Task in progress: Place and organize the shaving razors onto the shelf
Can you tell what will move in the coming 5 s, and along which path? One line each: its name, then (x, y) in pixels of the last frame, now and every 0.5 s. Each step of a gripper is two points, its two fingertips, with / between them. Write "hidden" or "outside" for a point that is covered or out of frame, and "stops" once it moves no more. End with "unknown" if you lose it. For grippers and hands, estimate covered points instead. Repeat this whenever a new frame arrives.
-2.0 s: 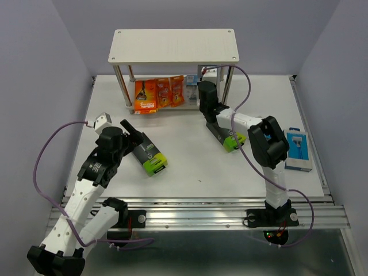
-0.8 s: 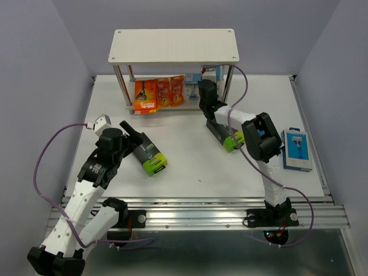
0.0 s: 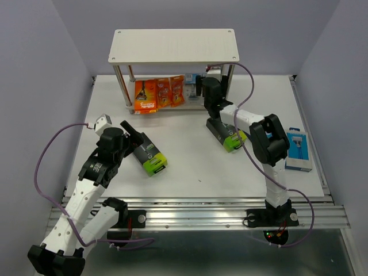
black and green razor box: (148, 154) (148, 154) (148, 154) (148, 153) (148, 152) (147, 151) (150, 145) (160, 140) (153, 83) (194, 20) (213, 35)
robot's left gripper: (124, 146)/(140, 134) (127, 155)/(142, 143) (135, 171)/(147, 157) (141, 168)/(150, 154) (145, 166)/(150, 159) (146, 165)/(150, 159) (144, 159)/(153, 145) (119, 134)/(128, 120) (105, 133)/(114, 118) (105, 133)/(114, 119) (113, 131)/(122, 116)
robot's right gripper: (203, 85)/(220, 84) (197, 112)/(215, 107) (190, 147)/(204, 144) (164, 167)/(175, 166) (161, 168)/(167, 169) (160, 166)/(160, 166) (157, 156)/(157, 156) (158, 144)/(158, 144) (151, 88)/(151, 88) (191, 21)/(191, 21) (215, 55)/(215, 55)

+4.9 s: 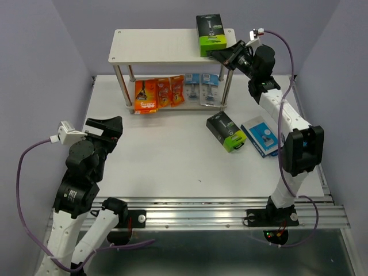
black and green razor box: (211, 35) (219, 37) (222, 38) stops
black and green razor box: (226, 132) (226, 132) (226, 132) (226, 132) (226, 132) (226, 132) (226, 131) (229, 130) (237, 130) (215, 95) (193, 57)
robot's left gripper: (111, 132)/(120, 116) (114, 131)/(124, 116) (115, 131)/(125, 116) (123, 130)/(134, 116) (139, 140)/(152, 130) (140, 140)/(153, 129) (140, 140)/(153, 129) (139, 140)/(152, 129) (138, 139)/(150, 128) (135, 139)/(147, 128) (131, 139)/(143, 128)
robot's right gripper: (211, 53)/(211, 53) (221, 53)/(221, 53) (221, 53)/(224, 59) (234, 87)/(241, 94) (240, 145)/(247, 152) (240, 146)/(244, 150) (238, 144)/(241, 148) (236, 143)/(236, 143) (238, 124)/(238, 124) (238, 89)/(238, 89) (204, 50)/(204, 50)

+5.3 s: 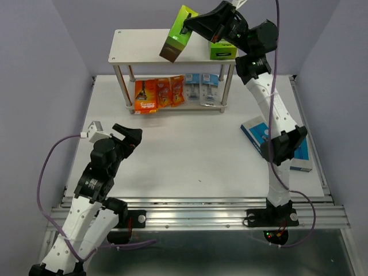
black and green razor box: (179, 33) (180, 37) (174, 49) (179, 48) (188, 44) (189, 42) (193, 40) (196, 39) stops
robot's left gripper: (128, 142)/(140, 130) (123, 146)/(133, 133) (122, 149)/(133, 136) (119, 154)/(129, 139) (118, 157)/(128, 142) (117, 159)/(127, 144) (117, 160)/(126, 145) (116, 164)/(125, 149) (118, 164)/(126, 149) (131, 155)/(142, 141) (145, 150)/(156, 138)
robot's right gripper: (185, 20)/(185, 20) (189, 21)/(189, 21) (181, 61)/(181, 61) (190, 61)/(190, 61) (190, 58)/(190, 58) (191, 54)/(191, 54) (195, 53)/(195, 53) (198, 50)/(200, 52) (191, 43)/(204, 52) (222, 88)/(243, 95) (266, 124)/(282, 135)

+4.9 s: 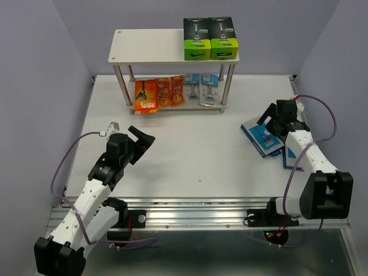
blue and white razor box: (262, 136) (259, 137) (239, 150) (223, 157) (217, 154) (214, 153) (214, 153) (209, 150) (197, 142) (162, 95) (140, 51)
robot's left gripper: (142, 150)/(153, 138) (159, 152)/(171, 142) (188, 148)/(202, 142) (205, 156)/(216, 152) (207, 148)/(216, 145) (183, 159)/(197, 152) (194, 172)/(200, 168) (203, 168)/(203, 168) (202, 149)/(202, 149) (170, 105)/(170, 105) (148, 47)/(148, 47)
robot's right gripper: (263, 123)/(279, 134) (257, 125)/(272, 134) (237, 139)/(250, 147) (223, 148)/(233, 158) (220, 154)/(227, 161) (219, 156)/(224, 164) (217, 156)/(222, 164) (218, 156)/(222, 163) (219, 134)/(231, 145) (241, 114)/(254, 124) (246, 114)/(260, 125)

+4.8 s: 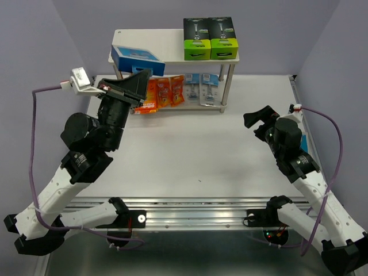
blue and white razor box: (138, 60) (143, 36) (155, 36) (163, 41) (165, 42) stops
blue and white razor box: (297, 150) (297, 150) (297, 150) (297, 150) (297, 150) (297, 150) (297, 150) (297, 150) (297, 150) (297, 150) (288, 148)
robot's left gripper: (150, 68)/(150, 68) (156, 39)/(156, 39) (160, 45)/(160, 45) (164, 60)/(164, 60) (165, 60)/(165, 60) (170, 63)/(170, 61) (170, 64)/(172, 62) (171, 65)/(173, 61) (171, 64)/(174, 59) (167, 81)/(174, 70) (154, 120)/(164, 112)
robot's right gripper: (246, 114)/(260, 125) (244, 115)/(259, 125) (244, 115)/(259, 125) (244, 115)/(259, 126) (244, 115)/(259, 126) (246, 114)/(260, 125) (245, 116)/(260, 127) (245, 116)/(260, 127) (245, 116)/(260, 127) (250, 120)/(267, 132) (306, 132)/(315, 150)

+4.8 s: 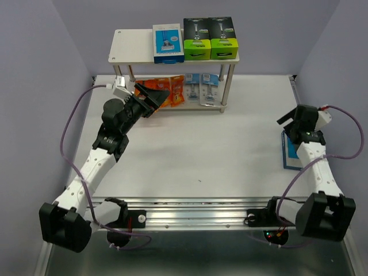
blue and white razor box: (297, 150) (278, 146) (259, 142) (240, 148) (222, 156) (211, 158) (208, 152) (191, 127) (155, 85) (130, 46) (122, 29)
robot's left gripper: (159, 100)/(168, 92) (156, 139)/(168, 131) (156, 140)/(168, 132) (168, 149)/(180, 143) (183, 155)/(190, 153) (190, 154)/(192, 153) (190, 152)/(190, 152) (181, 132)/(181, 132) (150, 89)/(150, 89) (127, 35)/(127, 35) (114, 27)/(114, 27)
robot's right gripper: (283, 122)/(296, 138) (308, 141)/(317, 158) (267, 128)/(278, 135) (214, 136)/(219, 133) (204, 149)/(206, 145) (204, 149)/(206, 146) (204, 148)/(208, 142) (219, 110)/(236, 104) (239, 112)/(258, 114) (241, 110)/(261, 113) (242, 110)/(261, 114)

